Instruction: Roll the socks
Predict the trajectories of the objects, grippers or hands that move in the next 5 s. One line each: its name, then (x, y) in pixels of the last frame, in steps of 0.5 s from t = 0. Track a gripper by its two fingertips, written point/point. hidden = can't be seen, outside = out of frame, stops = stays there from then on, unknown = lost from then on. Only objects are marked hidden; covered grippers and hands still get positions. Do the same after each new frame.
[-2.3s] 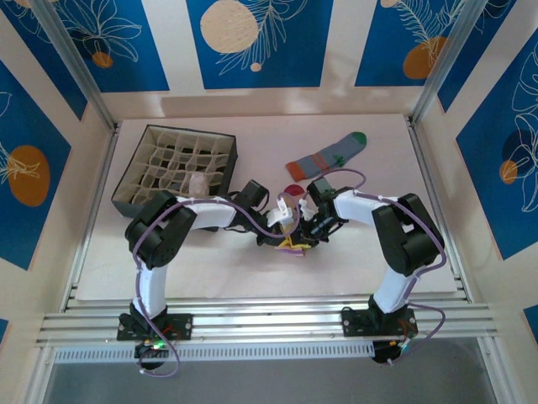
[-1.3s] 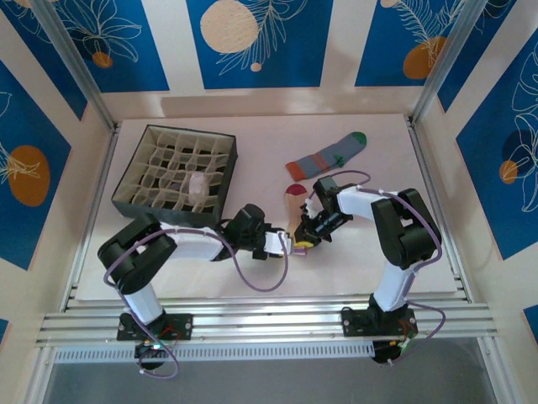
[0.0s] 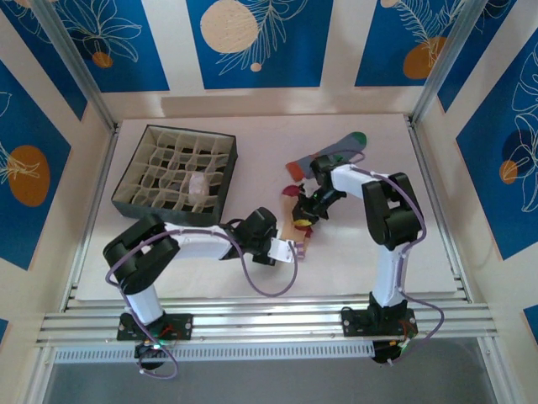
robot's left gripper: (284, 251)/(284, 251) (287, 254)/(287, 254) (288, 251)/(288, 251) (287, 248)/(287, 248) (285, 244)/(285, 244) (284, 242)/(284, 242) (274, 235)/(277, 239) (281, 231)/(281, 245) (287, 228)/(287, 242) (275, 236)/(275, 250) (279, 240)/(279, 240)
robot's right gripper: (294, 224)/(297, 224) (297, 222)/(304, 225) (293, 236)/(299, 238) (291, 240)/(299, 242) (290, 240)/(299, 242) (295, 239)/(296, 240) (295, 237)/(296, 238) (296, 239)/(297, 239) (294, 238)/(295, 239) (284, 235)/(285, 236) (283, 231)/(289, 234)

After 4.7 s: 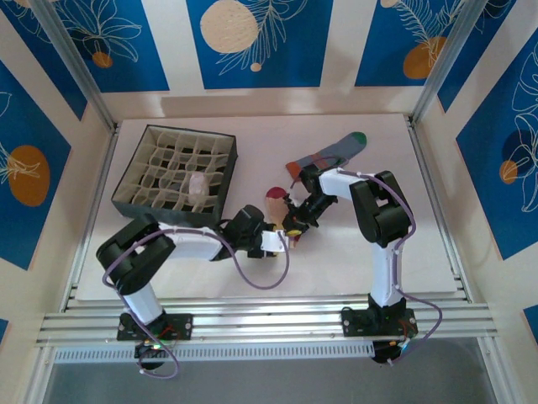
beige sock with red toe: (282, 217) (293, 218) (296, 217) (295, 217) (293, 220) (292, 220) (292, 220) (293, 221) (297, 225) stops
robot's left gripper: (278, 234)/(277, 248) (288, 240)/(288, 240) (290, 236)/(290, 236) (291, 235)/(291, 235) (282, 235)/(284, 240) (290, 235)/(290, 248) (290, 232)/(289, 245) (290, 239)/(290, 239) (296, 243)/(296, 243) (295, 240)/(295, 240) (292, 239)/(292, 239)
robot's right gripper: (284, 236)/(284, 236) (293, 218)/(301, 223) (297, 227)/(305, 231) (299, 229)/(302, 230) (299, 231)/(300, 231) (298, 232)/(298, 232) (298, 232)/(298, 232) (295, 231)/(302, 233) (299, 224)/(309, 226) (299, 229)/(308, 233) (300, 230)/(311, 235)

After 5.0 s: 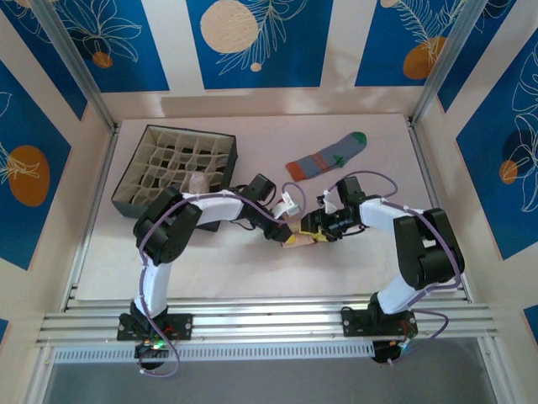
beige sock with red toe: (297, 226) (293, 225) (288, 225) (286, 225) (285, 225) (285, 224) (286, 224) (281, 225) (279, 226) (280, 223) (281, 221)
robot's left gripper: (292, 239)/(292, 239) (290, 237)/(290, 238) (282, 231)/(283, 240) (290, 233)/(292, 247) (288, 240)/(288, 242) (285, 238)/(285, 240) (286, 237)/(286, 239) (275, 228)/(279, 237) (279, 225)/(281, 237) (278, 234)/(278, 234) (280, 226)/(280, 226)
robot's right gripper: (300, 230)/(311, 235) (299, 234)/(300, 234) (296, 235)/(297, 235) (295, 236)/(295, 236) (290, 235)/(300, 238) (294, 227)/(303, 230) (291, 228)/(294, 230) (289, 230)/(290, 230) (286, 231)/(286, 231) (285, 232)/(286, 232) (284, 224)/(295, 228)

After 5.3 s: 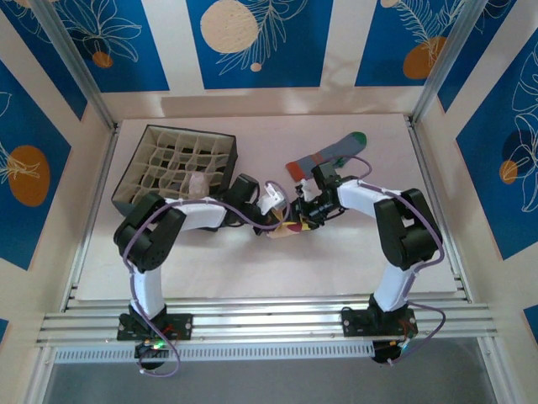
beige sock with red toe: (282, 220) (281, 220) (278, 225) (279, 228) (283, 227) (283, 226) (282, 225) (280, 223) (278, 223) (278, 226) (280, 230)
robot's left gripper: (280, 224)/(280, 224) (278, 222)/(278, 222) (269, 224)/(272, 231) (276, 232)/(278, 246) (281, 237)/(283, 249) (286, 239)/(286, 240) (281, 233)/(281, 234) (276, 227)/(276, 227) (276, 226)/(276, 226) (271, 225)/(275, 231) (273, 229)/(275, 243)
robot's right gripper: (283, 223)/(293, 226) (283, 222)/(288, 224) (283, 229)/(285, 230) (284, 234)/(285, 235) (284, 235)/(286, 236) (291, 231)/(303, 234) (285, 216)/(295, 220) (284, 224)/(290, 227) (282, 224)/(286, 226) (285, 229)/(286, 229) (289, 236)/(290, 237)

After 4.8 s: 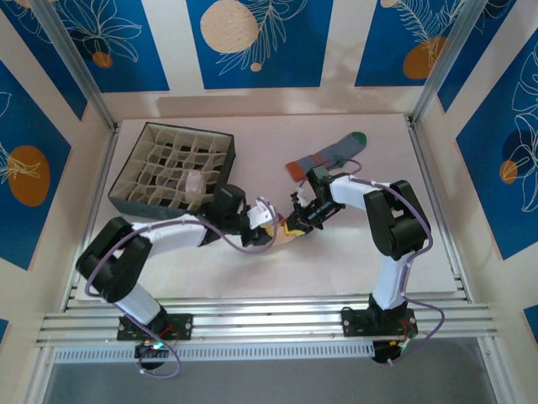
robot's left gripper: (272, 225)/(274, 236) (280, 233)/(281, 246) (284, 237)/(284, 240) (279, 222)/(279, 224) (275, 218)/(275, 219) (275, 218)/(276, 218) (278, 221)/(279, 222) (276, 225)/(280, 231) (275, 231)/(278, 243) (282, 233)/(283, 245) (281, 235)/(281, 235)
robot's right gripper: (288, 234)/(289, 234) (290, 238)/(291, 238) (291, 238)/(294, 238) (293, 227)/(301, 231) (291, 212)/(300, 216) (281, 212)/(289, 215) (289, 220)/(290, 220) (294, 229)/(294, 229) (295, 230)/(296, 230) (296, 231)/(296, 231) (298, 227)/(308, 230)

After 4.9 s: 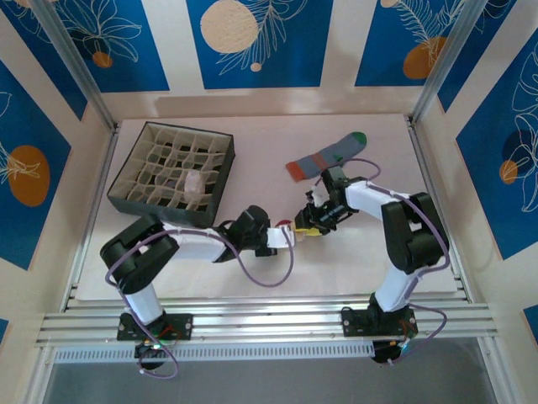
beige sock with red toe: (288, 233) (285, 227) (285, 226) (283, 229) (281, 231) (277, 234) (271, 229) (271, 229) (268, 215) (262, 193) (260, 178)
robot's left gripper: (283, 237)/(283, 237) (280, 231)/(280, 231) (280, 227)/(281, 227) (279, 231)/(279, 231) (278, 232)/(278, 232) (276, 232)/(276, 232) (270, 230)/(272, 230) (261, 220)/(265, 221) (251, 197)/(257, 202) (254, 190)/(261, 197) (249, 174)/(255, 182)
robot's right gripper: (296, 230)/(305, 233) (299, 216)/(308, 216) (298, 227)/(309, 217) (298, 242)/(304, 225) (290, 236)/(292, 217) (281, 242)/(280, 222) (276, 238)/(277, 224) (274, 232)/(275, 230) (275, 217)/(277, 216) (264, 193)/(266, 193) (260, 180)/(262, 180)

